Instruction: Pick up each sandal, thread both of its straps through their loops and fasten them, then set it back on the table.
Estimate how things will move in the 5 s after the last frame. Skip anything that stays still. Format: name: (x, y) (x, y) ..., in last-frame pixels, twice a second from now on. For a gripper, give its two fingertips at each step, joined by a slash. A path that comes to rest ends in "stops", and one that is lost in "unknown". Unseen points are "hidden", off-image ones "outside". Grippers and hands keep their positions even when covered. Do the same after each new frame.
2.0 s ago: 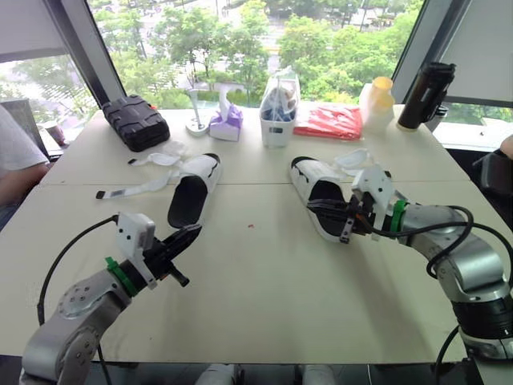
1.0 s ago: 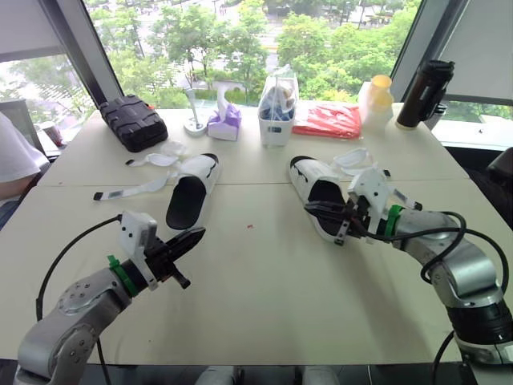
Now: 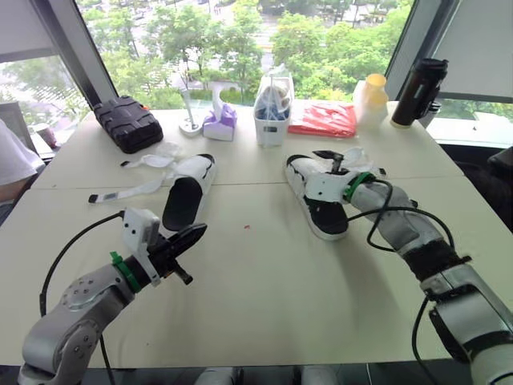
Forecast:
white sandal with black insole: (317, 194) (312, 189) (307, 189) (302, 188) (285, 197) (282, 242) (278, 253) (277, 253) (277, 253) (277, 253) (283, 254)
left gripper: (207, 225)/(205, 229) (206, 233)/(204, 237) (209, 230)/(207, 234) (211, 228)/(210, 232) (215, 224)/(213, 227) (220, 233)/(218, 236) (227, 248)/(225, 252) (230, 253)/(229, 257) (231, 255)/(231, 259) (233, 257)/(233, 261) (247, 259)/(247, 263)
right gripper: (295, 180)/(313, 152) (297, 180)/(304, 162) (293, 175)/(298, 161) (290, 170)/(292, 161) (268, 183)/(267, 178) (260, 242)/(257, 239) (255, 255)/(251, 252) (262, 252)/(256, 241) (272, 247)/(263, 227) (283, 243)/(270, 213) (288, 245)/(270, 211)

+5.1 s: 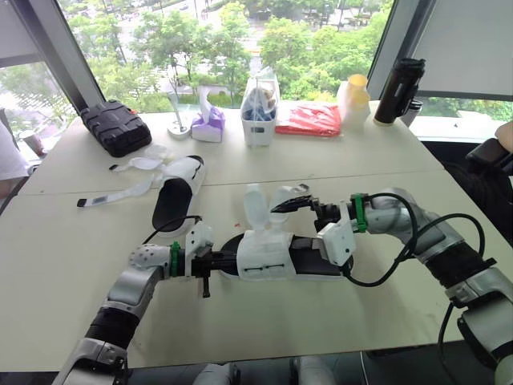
left gripper: (250, 260)/(250, 264) (249, 261)/(249, 265) (252, 265)/(252, 269) (252, 265)/(252, 269) (252, 266)/(252, 270) (252, 266)/(252, 270) (253, 266)/(253, 270) (253, 266)/(253, 270) (254, 266)/(254, 270) (256, 269)/(256, 274) (259, 272)/(259, 276)
right gripper: (289, 245)/(270, 211) (285, 234)/(272, 197) (285, 213)/(296, 195) (258, 198)/(264, 196) (251, 172)/(262, 181) (252, 173)/(266, 184) (258, 217)/(267, 221) (264, 261)/(267, 257) (297, 328)/(275, 278) (318, 330)/(305, 285) (276, 317)/(276, 294)

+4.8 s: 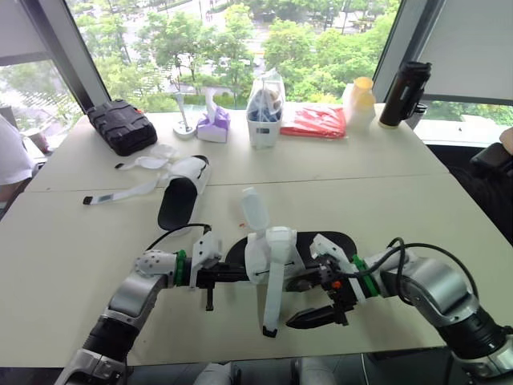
white sandal with black insole: (289, 254) (291, 254) (292, 254) (292, 255) (294, 256) (296, 258) (299, 260) (301, 261) (301, 261) (299, 260) (298, 257)
right gripper: (285, 324)/(283, 289) (262, 306)/(266, 301) (272, 253)/(274, 249) (276, 245)/(279, 242) (279, 247)/(282, 244) (280, 261)/(283, 258) (282, 276)/(284, 273) (285, 290)/(287, 281) (293, 302)/(294, 281) (295, 311)/(296, 280) (279, 298)/(283, 287)

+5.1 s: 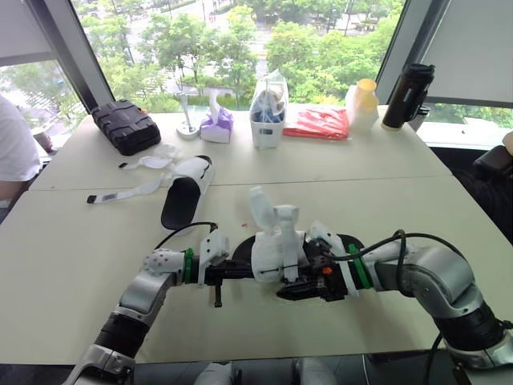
white sandal with black insole: (297, 257) (298, 257) (302, 261) (305, 263) (306, 263) (306, 263) (306, 263) (306, 263) (309, 265) (310, 269) (310, 269)
right gripper: (277, 294)/(281, 289) (300, 331)/(302, 326) (322, 346)/(321, 340) (321, 320)/(320, 314) (289, 249)/(292, 242) (277, 238)/(285, 218) (283, 223)/(296, 209) (277, 218)/(281, 215) (285, 217)/(287, 214) (287, 224)/(289, 221) (287, 233)/(295, 220)

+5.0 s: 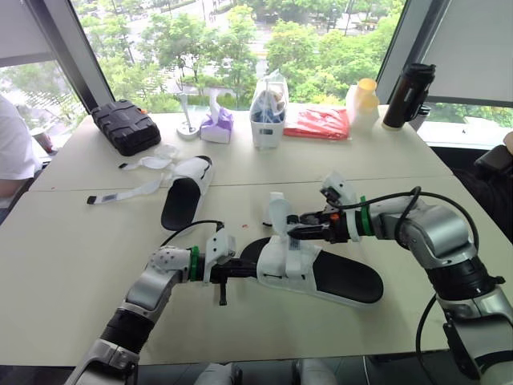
right gripper: (287, 233)/(295, 220) (289, 227)/(293, 222) (293, 224)/(295, 219) (294, 225)/(295, 220) (294, 233)/(296, 225) (294, 246)/(298, 218) (299, 246)/(308, 229) (292, 245)/(300, 237) (285, 243)/(289, 240) (286, 221)/(289, 217) (287, 214)/(290, 211)

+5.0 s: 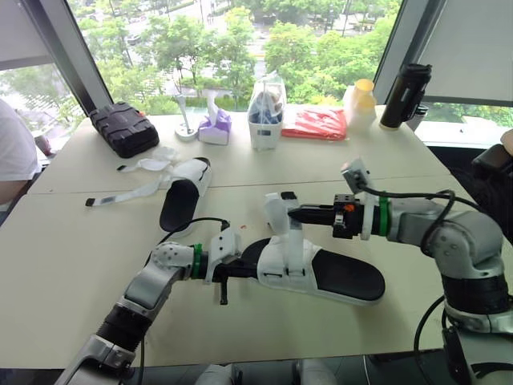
right gripper: (287, 214)/(290, 211) (294, 220)/(297, 217) (301, 233)/(311, 223) (308, 220)/(322, 208) (294, 212)/(306, 204) (267, 230)/(274, 225) (245, 222)/(252, 218) (239, 199)/(244, 197) (244, 192)/(247, 190) (251, 222)/(254, 219) (254, 256)/(257, 253)

